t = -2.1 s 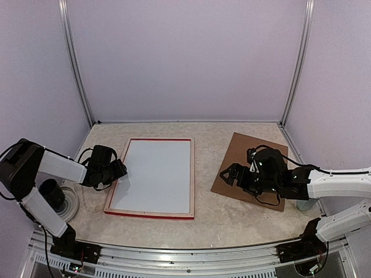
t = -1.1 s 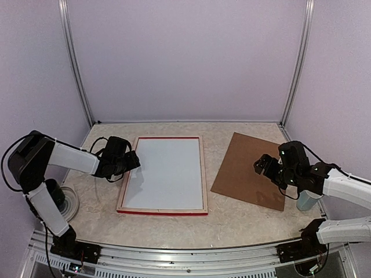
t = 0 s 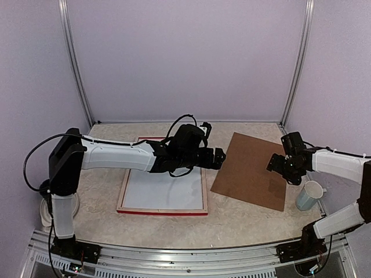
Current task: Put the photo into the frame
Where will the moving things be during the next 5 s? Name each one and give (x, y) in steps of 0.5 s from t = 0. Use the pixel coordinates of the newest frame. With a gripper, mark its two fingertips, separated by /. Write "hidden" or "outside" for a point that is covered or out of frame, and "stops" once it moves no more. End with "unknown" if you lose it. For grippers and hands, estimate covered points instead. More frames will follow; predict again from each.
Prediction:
brown backing board: (254, 169) (254, 169) (254, 169) (254, 169) (254, 169) (254, 168) (253, 167) (253, 167) (251, 167) (248, 166) (247, 165)
robot's left gripper: (203, 154)/(225, 157) (216, 170)/(236, 175) (214, 171)/(234, 176) (214, 172)/(233, 177) (217, 174)/(236, 179) (217, 174)/(236, 178) (217, 173)/(236, 176) (218, 162)/(238, 164) (212, 167)/(233, 170) stops
robot's right gripper: (270, 167)/(289, 177) (273, 170)/(292, 180) (270, 174)/(289, 182) (269, 176)/(288, 184) (269, 175)/(287, 183) (268, 173)/(287, 181) (268, 172)/(286, 179) (267, 172)/(286, 179) (267, 172)/(285, 179) (263, 170)/(280, 176) (262, 171)/(279, 176)

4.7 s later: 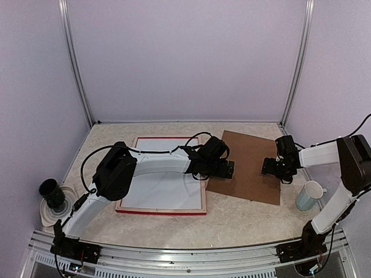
brown backing board: (247, 166) (247, 165) (246, 164) (240, 165) (227, 169) (222, 172) (222, 173) (222, 173) (222, 173) (223, 172) (226, 167)
robot's left gripper: (212, 170)/(233, 173) (213, 169)/(233, 170) (215, 164)/(235, 165) (208, 166)/(229, 167) (193, 178)/(215, 179) (191, 175)/(214, 174) (182, 172)/(203, 169) (184, 178)/(205, 175) (189, 179)/(208, 176) (190, 178)/(209, 175) (196, 164)/(216, 160)
robot's right gripper: (262, 170)/(279, 176) (262, 171)/(279, 176) (262, 171)/(279, 176) (256, 170)/(273, 175) (244, 174)/(261, 177) (240, 174)/(259, 178) stops

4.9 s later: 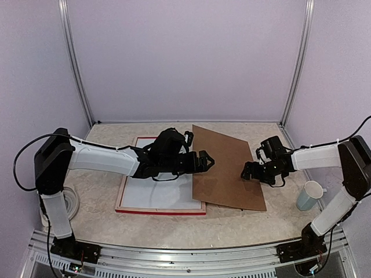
brown backing board: (225, 167) (230, 162) (230, 158) (230, 154) (235, 153) (240, 153) (241, 153) (243, 154) (246, 155) stops
robot's left gripper: (195, 167)/(214, 163) (205, 154)/(225, 150) (206, 151)/(226, 146) (215, 133)/(235, 127) (235, 132)/(254, 128) (243, 141)/(262, 138) (244, 142)/(262, 138) (246, 142)/(263, 139) (242, 150)/(258, 147) (216, 169)/(233, 165) (217, 168)/(233, 164)
robot's right gripper: (241, 176)/(259, 180) (236, 169)/(252, 175) (235, 168)/(252, 173) (229, 160)/(246, 165) (235, 162)/(253, 167) (236, 167)/(255, 171) (240, 161)/(258, 167) (244, 151)/(260, 161) (253, 141)/(267, 154) (258, 137)/(271, 152) (260, 127)/(272, 143)

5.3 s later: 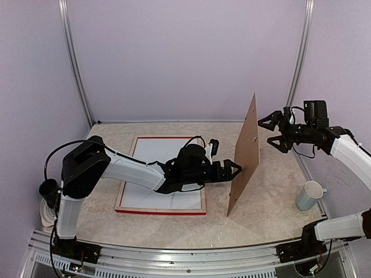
brown backing board: (245, 154) (250, 155) (250, 158) (249, 162) (248, 164) (248, 164) (247, 164) (248, 161) (249, 152) (242, 140) (229, 132)
robot's left gripper: (224, 172)/(241, 169) (226, 177)/(242, 174) (227, 178)/(244, 175) (228, 179)/(244, 176) (228, 180)/(244, 176) (228, 180)/(244, 177) (228, 180)/(244, 177) (228, 180)/(244, 177) (222, 160)/(237, 155) (169, 144)/(186, 136) (135, 145)/(152, 134)
robot's right gripper: (258, 122)/(268, 140) (259, 120)/(268, 138) (260, 124)/(269, 140) (262, 140)/(270, 149) (264, 147)/(269, 153) (263, 153)/(267, 158) (264, 156)/(265, 157) (264, 154)/(264, 155) (269, 144)/(269, 144) (264, 139)/(264, 139) (258, 133)/(258, 133)

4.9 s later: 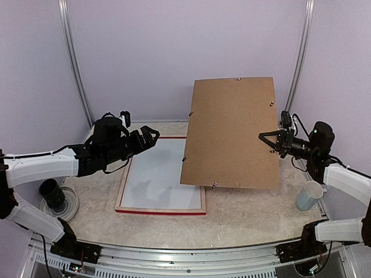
brown backing board: (231, 133) (220, 130) (215, 135) (211, 147) (210, 149) (210, 150) (210, 150) (210, 151) (206, 152) (193, 156) (181, 160)
robot's left gripper: (141, 144)/(158, 134) (117, 153)/(134, 141) (125, 155)/(144, 147) (147, 150)/(173, 152) (177, 167)/(205, 182) (177, 177)/(202, 195) (169, 176)/(194, 192) (165, 175)/(190, 189) (127, 150)/(153, 152) (105, 156)/(126, 149) (113, 165)/(130, 155)
robot's right gripper: (260, 136)/(260, 136) (250, 135)/(250, 135) (244, 138)/(244, 138) (238, 148)/(238, 148) (235, 151)/(235, 151) (235, 151)/(235, 151) (235, 151)/(235, 152) (235, 152)/(235, 152) (232, 153)/(232, 153) (215, 157)/(215, 157) (204, 159)/(204, 159)

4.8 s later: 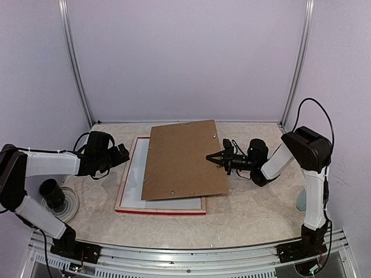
red-edged wooden picture frame: (164, 174) (165, 174) (170, 174) (178, 172) (179, 172) (180, 173) (181, 173) (184, 174) stops
brown backing board: (184, 159) (178, 162) (178, 165) (181, 167) (184, 166) (181, 166) (181, 169) (184, 168) (185, 168) (185, 171) (185, 171)
robot's left gripper: (110, 162)/(128, 153) (118, 165)/(134, 155) (132, 169)/(147, 161) (138, 171)/(154, 163) (139, 169)/(156, 162) (142, 169)/(159, 162) (143, 168)/(159, 162) (145, 169)/(161, 162) (146, 167)/(161, 160) (146, 164)/(161, 158) (143, 166)/(160, 160)
robot's right gripper: (207, 158)/(207, 158) (199, 160)/(199, 160) (199, 163)/(199, 163) (204, 165)/(204, 165) (205, 166)/(205, 166) (202, 166)/(202, 166) (201, 169)/(203, 173) (201, 167)/(206, 174) (203, 164)/(212, 171) (210, 160)/(225, 167) (214, 160)/(229, 162)

